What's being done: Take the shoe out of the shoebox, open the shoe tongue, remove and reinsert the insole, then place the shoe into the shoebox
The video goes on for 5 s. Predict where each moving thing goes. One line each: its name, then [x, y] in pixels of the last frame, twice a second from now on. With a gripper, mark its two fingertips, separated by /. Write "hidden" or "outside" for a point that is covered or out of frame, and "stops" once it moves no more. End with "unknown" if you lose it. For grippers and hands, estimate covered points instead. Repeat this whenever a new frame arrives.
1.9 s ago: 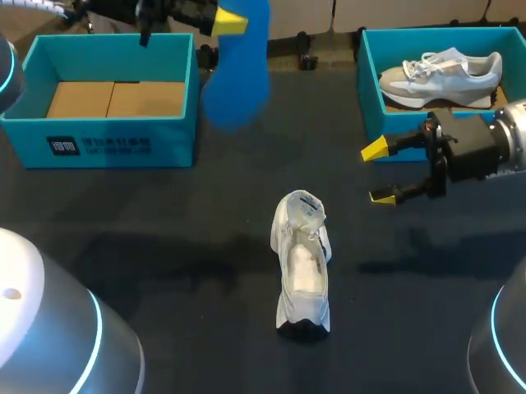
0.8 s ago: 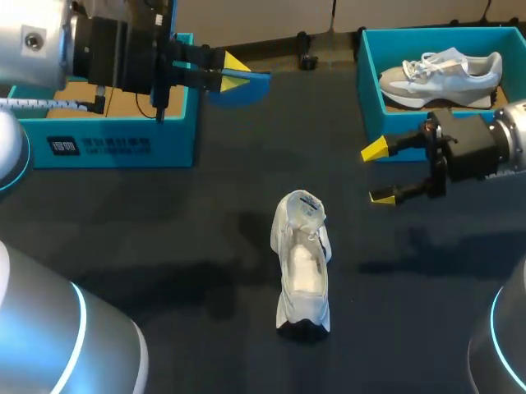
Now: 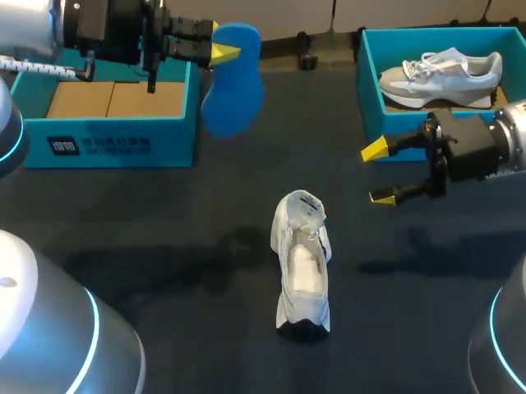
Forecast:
blue and black insole: [234, 82] [242, 92] [241, 98] [250, 107] [250, 102] [252, 101] [255, 105] [269, 124] [270, 137] [271, 151] [277, 164]
robot's left gripper: [239, 47]/[238, 51] [246, 42]/[246, 44] [244, 50]/[245, 52] [252, 59]/[253, 61] [261, 66]/[261, 69] [262, 81]/[262, 85] [256, 92]/[255, 95] [269, 127]/[268, 129] [272, 142]/[271, 145] [276, 174]/[275, 176] [280, 180]/[279, 181]

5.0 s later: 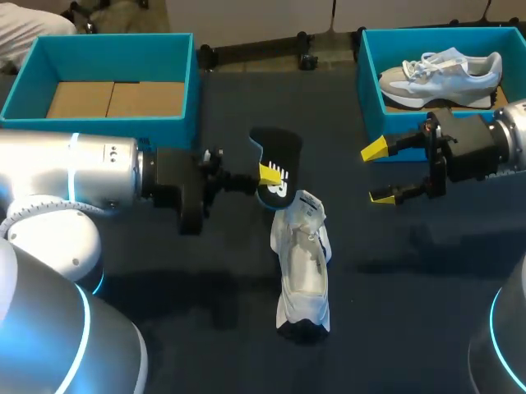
blue and black insole: [277, 164] [279, 167] [273, 178] [273, 175] [277, 172] [288, 168] [295, 163] [293, 162] [294, 160] [294, 162] [298, 171]
robot's left gripper: [280, 180]/[279, 181] [284, 181]/[284, 182] [274, 202]/[274, 202] [277, 201]/[276, 201] [282, 198]/[281, 199] [294, 195]/[293, 196] [299, 195]/[298, 195] [299, 193]/[298, 193] [299, 194]/[298, 194] [297, 189]/[289, 198] [267, 173]/[250, 204]
robot's right gripper: [363, 160]/[370, 196] [363, 160]/[370, 196] [350, 154]/[357, 190] [318, 149]/[327, 187] [302, 140]/[308, 178] [296, 141]/[299, 168] [295, 139]/[297, 157] [296, 141]/[297, 153] [296, 145]/[296, 147] [295, 148]/[296, 150] [300, 163]/[300, 164]

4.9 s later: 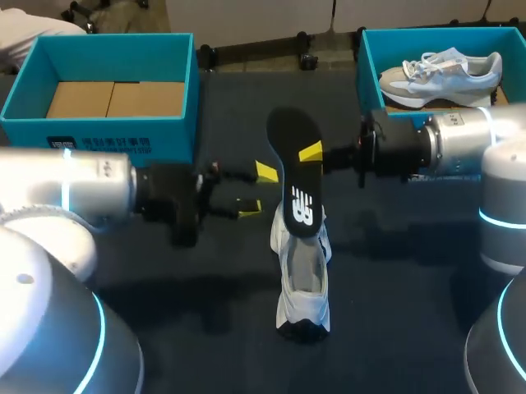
robot's left gripper: [274, 177]/[259, 205] [240, 132]/[218, 171] [237, 119]/[204, 156] [254, 73]/[218, 114] [291, 59]/[247, 92] [336, 60]/[285, 83] [345, 75]/[293, 82] [327, 80]/[273, 81] [290, 95]/[235, 104] [271, 101]/[222, 121] [257, 114]/[220, 140]

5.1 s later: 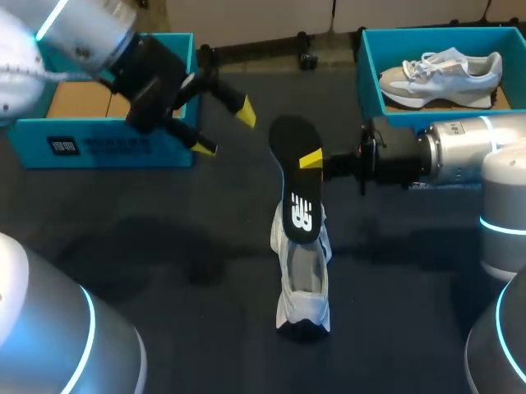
blue and black insole: [298, 176] [298, 176] [298, 176] [298, 176] [298, 176] [298, 176] [299, 174] [299, 173] [292, 179] [282, 191] [269, 217]
robot's left gripper: [252, 123]/[217, 149] [231, 133]/[213, 164] [243, 139]/[238, 173] [269, 131]/[270, 163] [286, 138]/[286, 159] [296, 140]/[296, 155] [299, 146]/[299, 156] [303, 151]/[303, 154] [302, 151]/[302, 153] [285, 166]/[285, 169] [277, 191]/[277, 194]
robot's right gripper: [300, 166]/[300, 168] [300, 166]/[300, 168] [300, 166]/[300, 168] [300, 166]/[300, 168] [300, 166]/[300, 167] [299, 167]/[299, 168] [300, 167]/[300, 168] [300, 167]/[300, 168] [302, 158]/[303, 171] [325, 150]/[326, 178] [323, 154]/[326, 175]

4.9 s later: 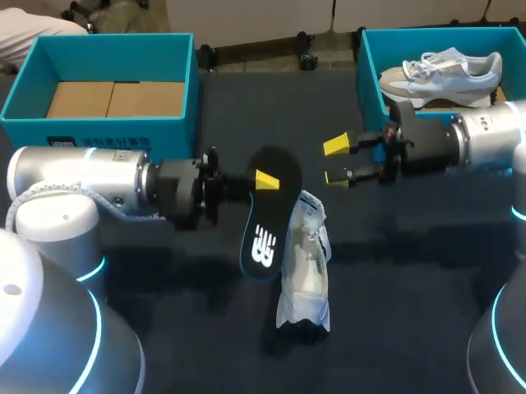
blue and black insole: [270, 213] [263, 233] [260, 231] [255, 238] [260, 237] [268, 242] [275, 247] [278, 255] [282, 264] [284, 267] [283, 269]
robot's left gripper: [278, 186]/[278, 190] [276, 208]/[276, 211] [275, 203]/[275, 207] [275, 222]/[276, 226] [282, 226]/[282, 230] [291, 245]/[292, 249] [287, 246]/[288, 249] [287, 247]/[288, 250] [290, 263]/[291, 266] [293, 264]/[293, 268] [292, 269]/[292, 273]
robot's right gripper: [324, 152]/[326, 177] [326, 169]/[333, 174] [331, 187]/[339, 175] [355, 222]/[361, 195] [357, 239]/[362, 207] [360, 276]/[362, 239] [359, 280]/[361, 242] [360, 281]/[361, 244] [360, 296]/[362, 257] [354, 306]/[357, 266] [340, 295]/[341, 256]

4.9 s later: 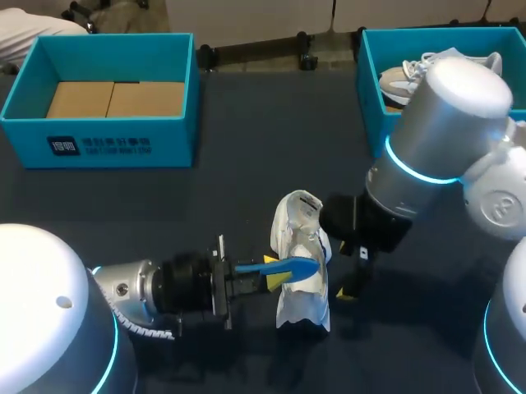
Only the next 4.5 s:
blue and black insole: [282, 269] [288, 268] [293, 269] [295, 274] [296, 275] stops
robot's left gripper: [291, 268]/[292, 272] [298, 268]/[298, 272] [304, 267]/[305, 271] [308, 272]/[308, 275] stops

